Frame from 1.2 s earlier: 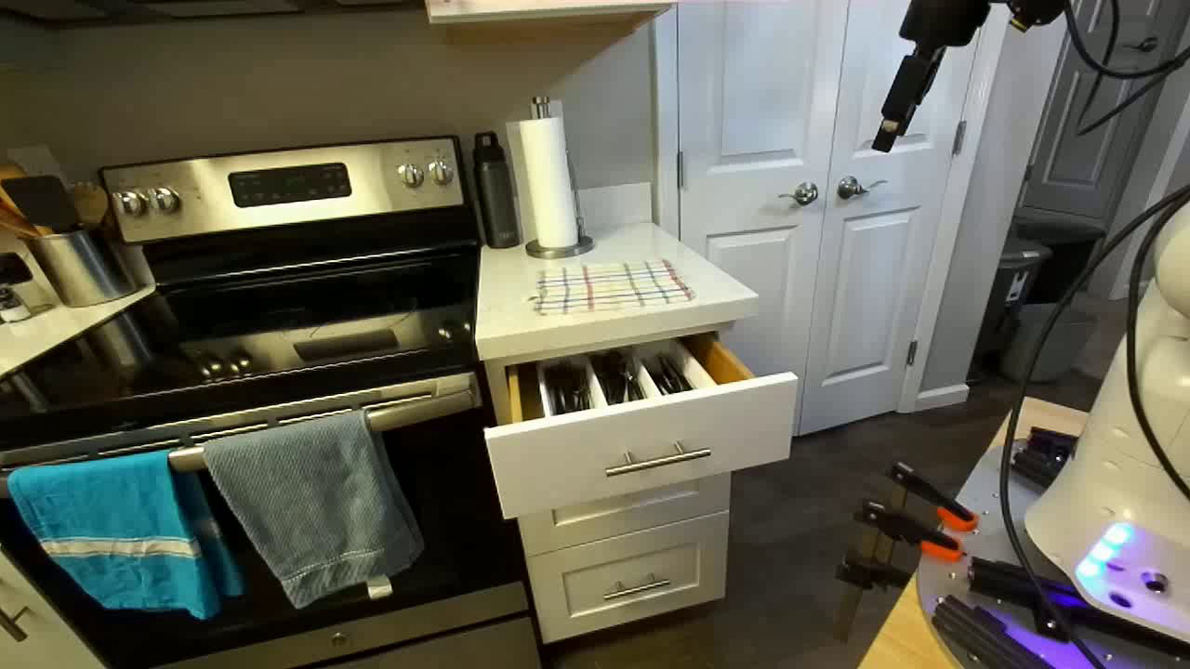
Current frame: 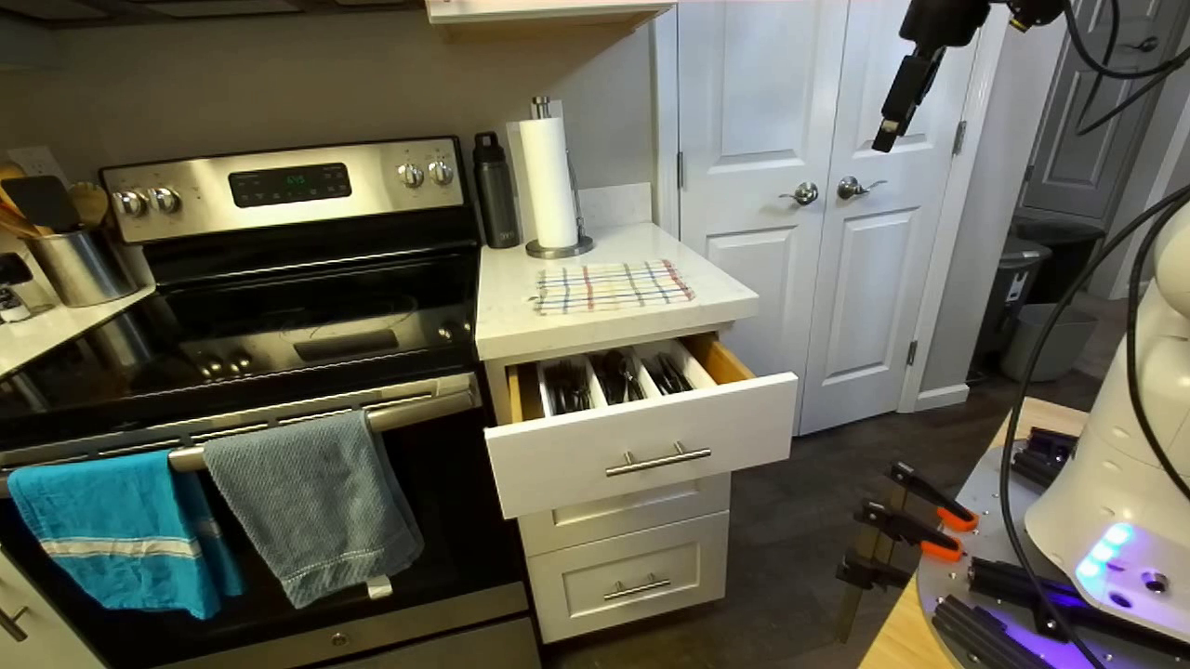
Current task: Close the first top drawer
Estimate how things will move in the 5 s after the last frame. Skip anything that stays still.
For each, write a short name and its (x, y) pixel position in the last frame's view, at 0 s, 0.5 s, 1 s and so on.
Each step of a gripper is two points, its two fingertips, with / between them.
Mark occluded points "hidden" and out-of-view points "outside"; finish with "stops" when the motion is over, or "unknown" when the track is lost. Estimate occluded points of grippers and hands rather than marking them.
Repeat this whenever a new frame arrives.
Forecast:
black robot gripper: (878, 145)/(883, 151) (878, 145)/(883, 151) (841, 155)/(846, 161) (803, 166)/(805, 171) (748, 180)/(749, 187) (705, 212)/(708, 222) (689, 259)/(700, 275) (673, 307)/(692, 328) (662, 332)/(684, 357) (654, 339)/(678, 364) (647, 346)/(671, 372)

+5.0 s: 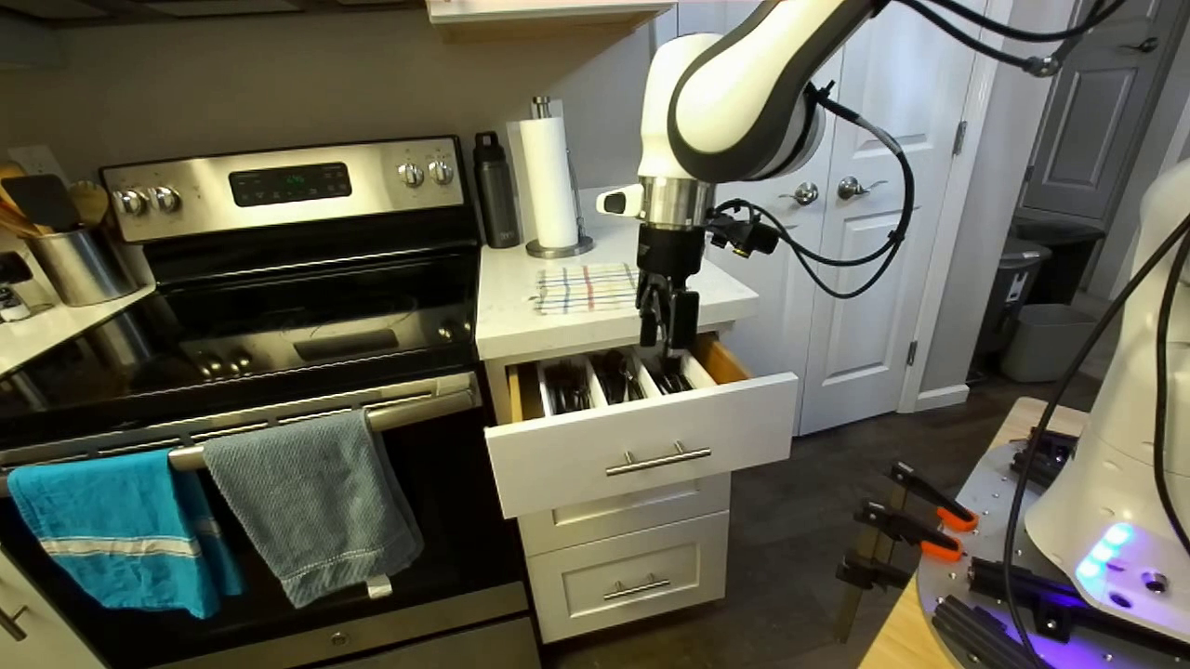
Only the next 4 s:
white cutlery drawer with metal handle: (638, 424) (638, 424) (638, 424) (638, 424) (638, 424) (638, 423) (635, 417) (628, 406) (621, 395)
black robot gripper: (647, 346)/(671, 372) (588, 390)/(600, 413) (535, 416)/(539, 442) (511, 420)/(518, 446) (487, 424)/(496, 450) (498, 439)/(517, 466) (503, 431)/(527, 462) (502, 387)/(520, 427) (501, 344)/(513, 392)

